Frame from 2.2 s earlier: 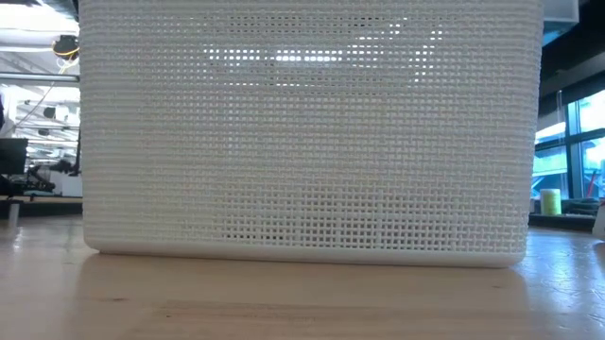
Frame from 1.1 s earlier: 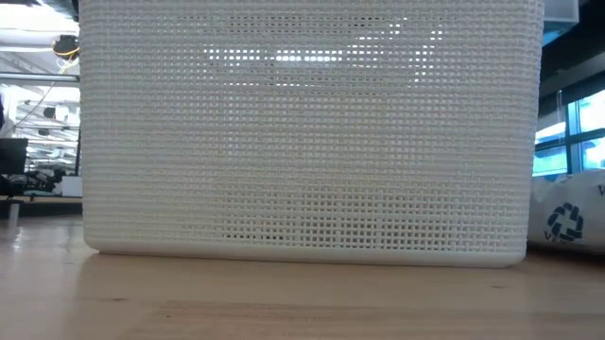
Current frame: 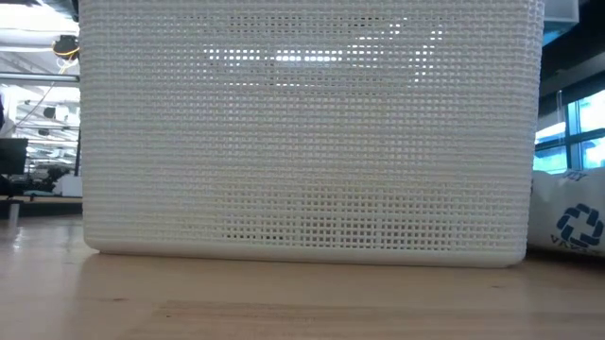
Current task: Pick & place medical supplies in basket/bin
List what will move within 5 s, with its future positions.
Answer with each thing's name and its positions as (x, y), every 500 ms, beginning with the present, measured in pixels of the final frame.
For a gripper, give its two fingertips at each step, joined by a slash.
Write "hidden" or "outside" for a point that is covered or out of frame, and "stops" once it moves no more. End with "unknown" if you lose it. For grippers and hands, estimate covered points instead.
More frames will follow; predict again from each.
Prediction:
white package with blue recycling logos: (570, 212) (571, 212) (570, 218) (570, 220) (571, 222) (567, 225) (556, 228) (545, 230) (539, 231) (537, 231) (538, 217)
white woven plastic basket: (310, 127) (310, 127) (310, 127) (310, 127) (310, 127) (303, 128) (285, 128) (268, 128) (260, 128) stops
right gripper: outside outside outside outside (583, 179)/(595, 231) (570, 176)/(583, 230) (562, 167)/(574, 225) (553, 157)/(566, 221) (545, 159)/(558, 221) (538, 168)/(550, 224) (531, 162)/(543, 213)

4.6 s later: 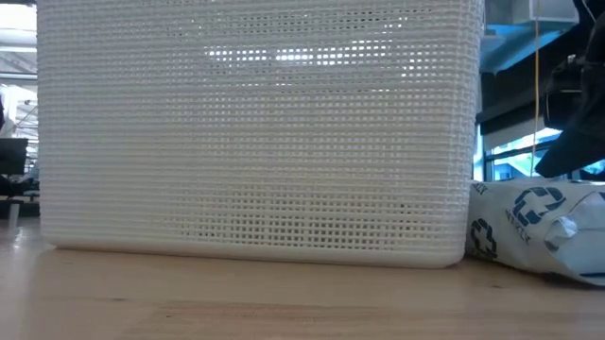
white package with blue recycling logos: (537, 230) (538, 214) (540, 198) (541, 185) hidden hidden hidden hidden hidden (298, 153) (298, 161)
right gripper: (536, 170)/(548, 225) (530, 161)/(542, 210) (524, 151)/(535, 196) (519, 144)/(529, 184) outside outside outside outside outside (286, 144)/(312, 151) (288, 151)/(323, 156)

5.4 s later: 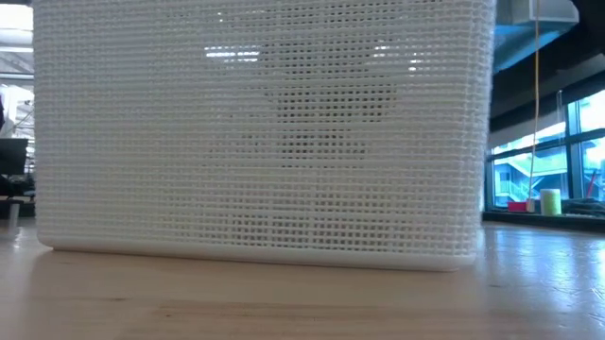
right gripper: (285, 157)/(336, 161) (282, 153)/(359, 159) (263, 74)/(326, 72) outside outside (474, 44)/(491, 62) (500, 25)/(477, 85) (512, 29)/(477, 88) (514, 49)/(477, 96) (514, 58)/(477, 99) (512, 62)/(477, 99)
left gripper: outside outside outside outside outside outside outside outside (76, 19)/(104, 45) (76, 37)/(104, 63) (76, 53)/(104, 80)

